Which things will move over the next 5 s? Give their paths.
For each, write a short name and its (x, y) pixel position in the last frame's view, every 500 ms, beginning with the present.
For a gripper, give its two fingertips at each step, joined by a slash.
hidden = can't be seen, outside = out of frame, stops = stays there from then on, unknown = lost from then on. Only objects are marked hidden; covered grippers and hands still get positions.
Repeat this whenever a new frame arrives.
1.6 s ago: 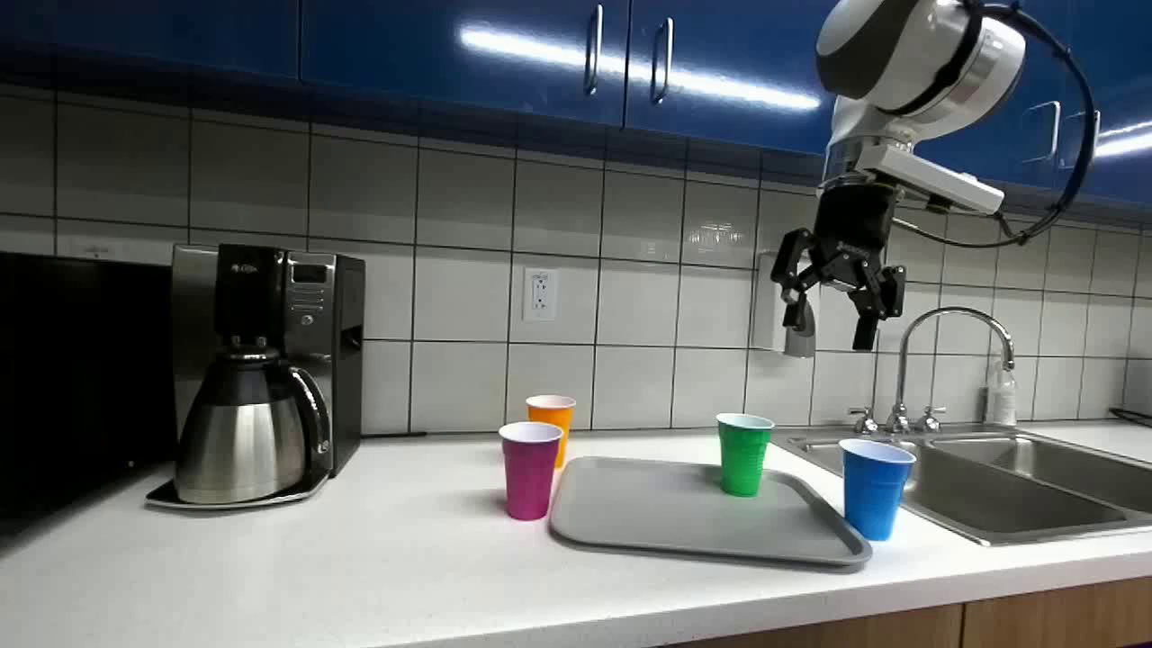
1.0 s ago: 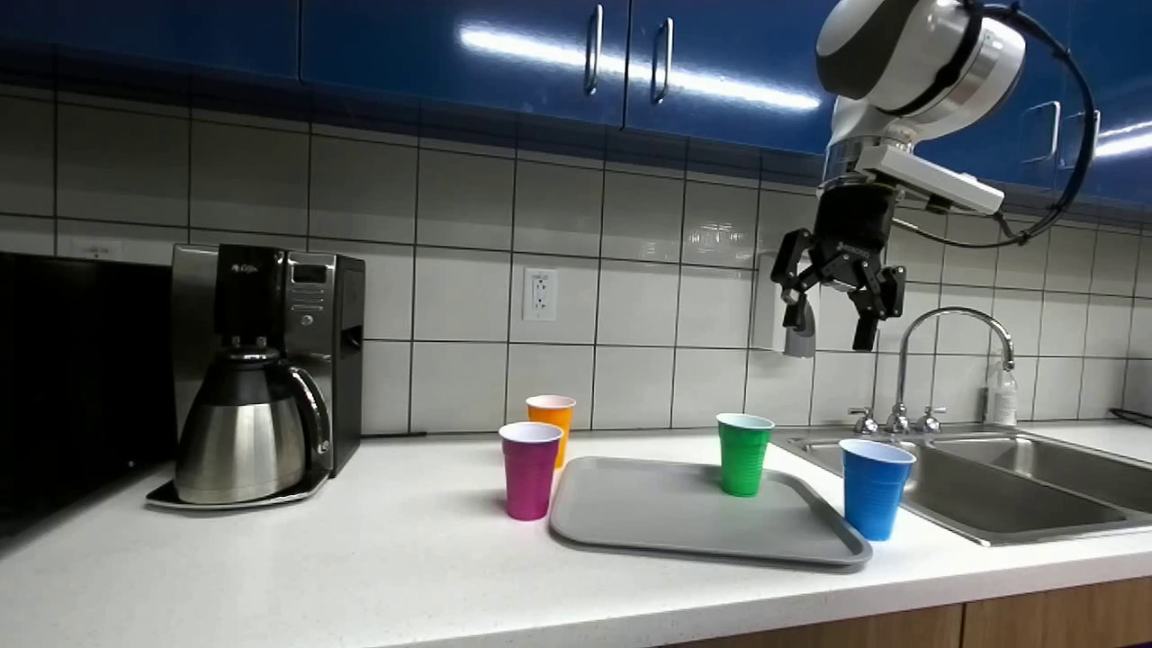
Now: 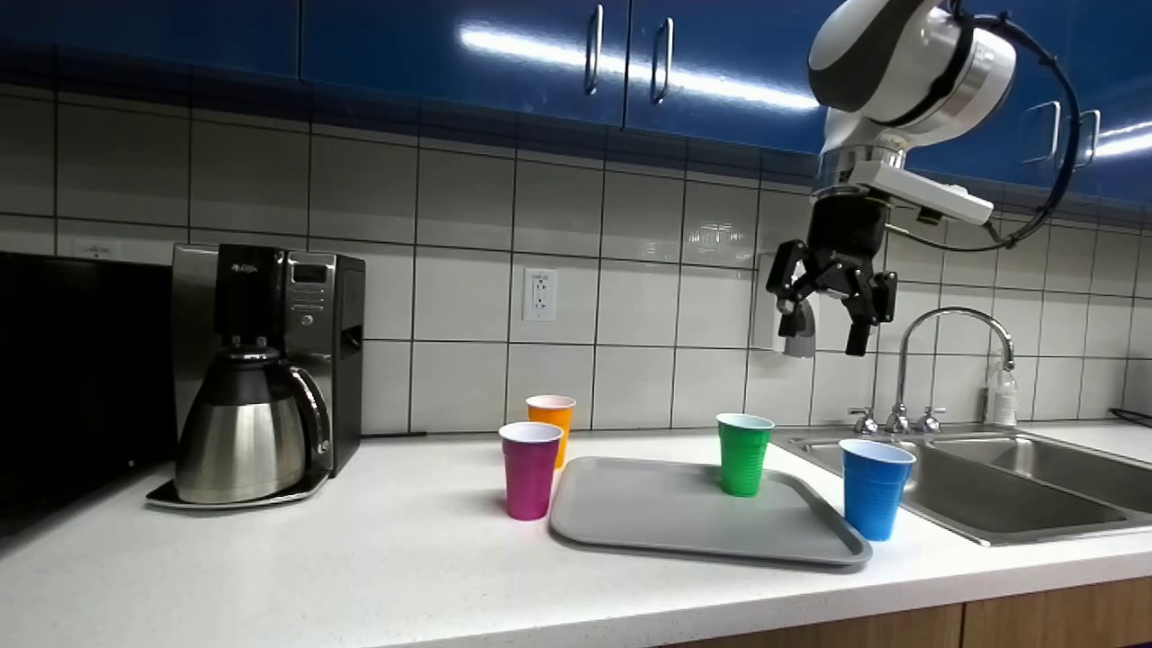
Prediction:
gripper: (851, 355)/(791, 339) (855, 366)/(798, 356) (865, 378)/(811, 374) (868, 394)/(816, 391) (873, 412)/(821, 410) (881, 429)/(828, 428) (882, 444)/(830, 444) (886, 453)/(833, 453) (890, 460)/(837, 460) (882, 465)/(843, 465) (866, 468)/(857, 469)

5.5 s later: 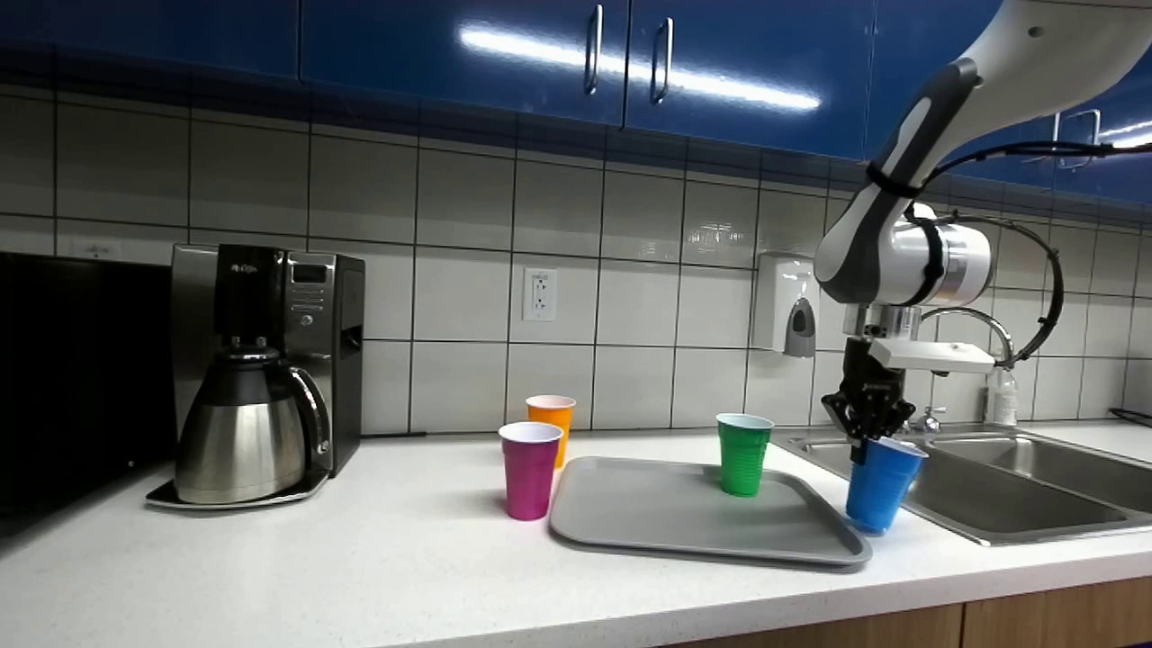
blue plastic cup: (882, 484) (866, 456) (846, 448) (836, 460) (829, 471) (826, 477) (824, 480) (824, 484) stops
gripper: (861, 462)/(860, 462) (846, 436)/(844, 436) (827, 429)/(826, 429) (815, 440)/(813, 440) (813, 453)/(812, 453) (809, 458)/(808, 458) (804, 464)/(803, 464) (807, 467)/(806, 468) (809, 470)/(808, 471) (812, 471)/(806, 474) (825, 465)/(798, 478)

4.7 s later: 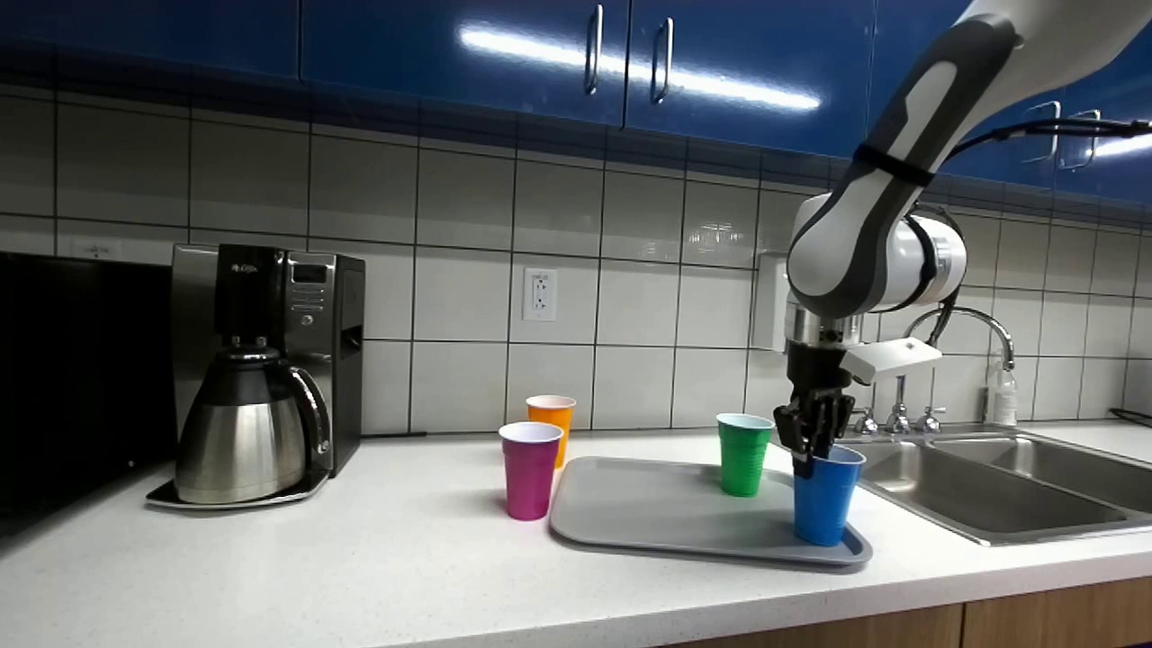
gripper: (816, 469)/(803, 476) (828, 460)/(795, 477) (822, 453)/(780, 465) (812, 431)/(768, 439) (796, 415)/(750, 419) (766, 405)/(718, 408) (734, 403)/(679, 404) (712, 401)/(653, 399) (682, 401)/(621, 397) (646, 404)/(585, 398) (626, 412)/(566, 405)

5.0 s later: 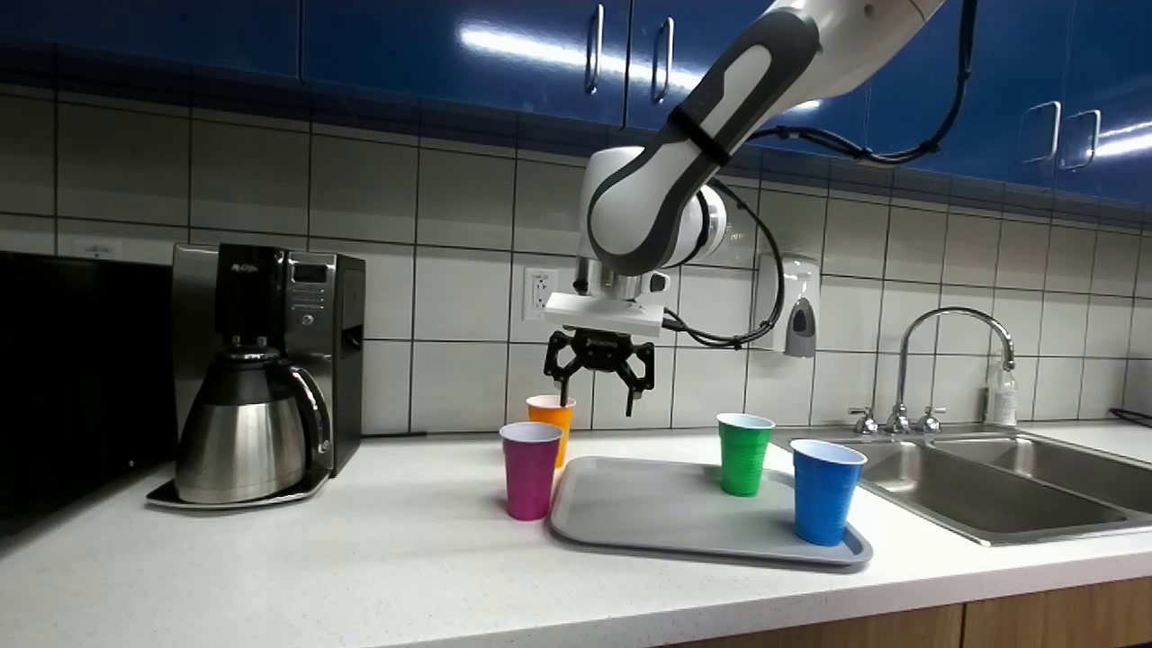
gripper: (626, 412)/(566, 405) (609, 419)/(549, 412) (609, 419)/(550, 416) (601, 421)/(543, 420) (599, 427)/(542, 427) (599, 437)/(542, 440) (587, 447)/(548, 450) (568, 455)/(562, 456) (562, 453)/(558, 453) (558, 451)/(554, 451) (547, 448)/(543, 448)

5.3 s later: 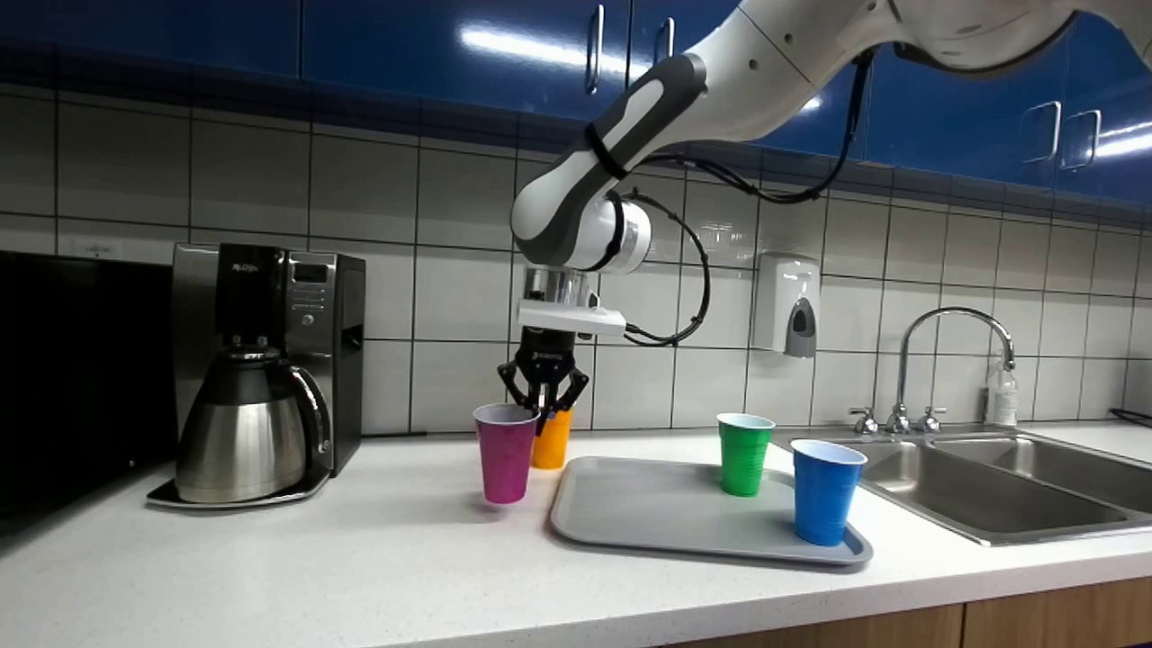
magenta plastic cup: (506, 452) (516, 437) (543, 432) (571, 436) (594, 445) (609, 461) (612, 467) (608, 467) (605, 473) (603, 481) (608, 482)
gripper: (538, 436)/(534, 436) (549, 420)/(545, 420) (573, 412)/(570, 412) (602, 418)/(598, 418) (625, 423)/(621, 423) (639, 439)/(636, 439) (642, 445)/(639, 445) (639, 444)/(636, 445) (635, 452)/(631, 452) (633, 459)/(629, 459) (640, 461)/(622, 462)

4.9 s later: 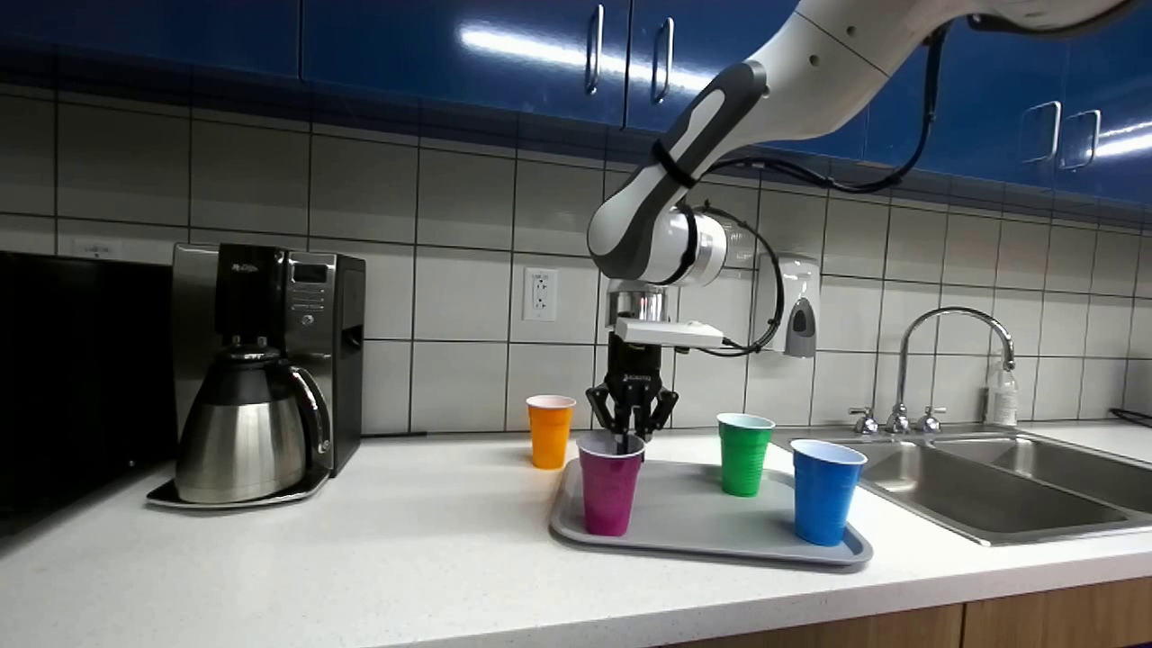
gripper: (638, 461)/(624, 462) (653, 456)/(608, 457) (655, 442)/(601, 442) (652, 423)/(599, 422) (645, 409)/(591, 406) (645, 408)/(591, 405) (644, 409)/(591, 406) (639, 403)/(587, 401) (635, 412)/(585, 414) (629, 421)/(581, 426) (621, 417)/(575, 421)

